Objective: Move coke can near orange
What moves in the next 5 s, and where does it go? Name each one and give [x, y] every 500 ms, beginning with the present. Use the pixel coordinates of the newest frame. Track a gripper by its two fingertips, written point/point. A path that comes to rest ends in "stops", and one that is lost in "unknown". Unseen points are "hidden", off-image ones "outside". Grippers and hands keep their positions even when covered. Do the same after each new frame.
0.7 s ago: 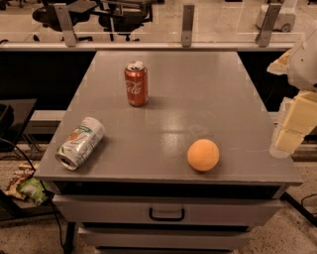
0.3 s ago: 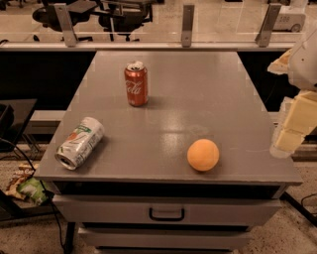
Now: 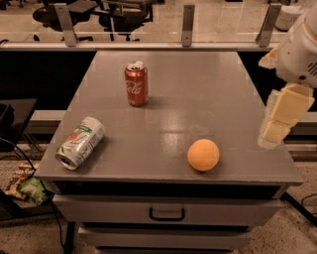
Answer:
red coke can: [136, 84] [136, 84] [136, 84] [136, 84] [136, 84] [136, 84] [136, 84] [136, 84] [135, 85] [138, 86] [149, 83]
robot gripper: [266, 144]/[262, 63] [235, 128]/[237, 58] [206, 114]/[212, 55] [182, 105]/[190, 55] [161, 100]/[171, 55] [145, 96]/[156, 54] [134, 97]/[145, 56] [127, 97]/[139, 58] [126, 94]/[135, 65] [129, 90]/[136, 71] [140, 87]/[146, 68]

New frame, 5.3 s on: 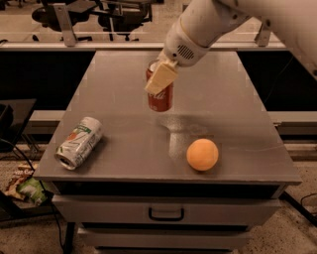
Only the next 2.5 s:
red coke can: [160, 86] [173, 94] [182, 101] [187, 108] [191, 113] [194, 116]
robot gripper: [150, 91]/[156, 70] [162, 99]/[168, 77] [172, 106]/[177, 83] [178, 112]/[183, 90] [182, 118]/[186, 95] [185, 128]/[192, 89]

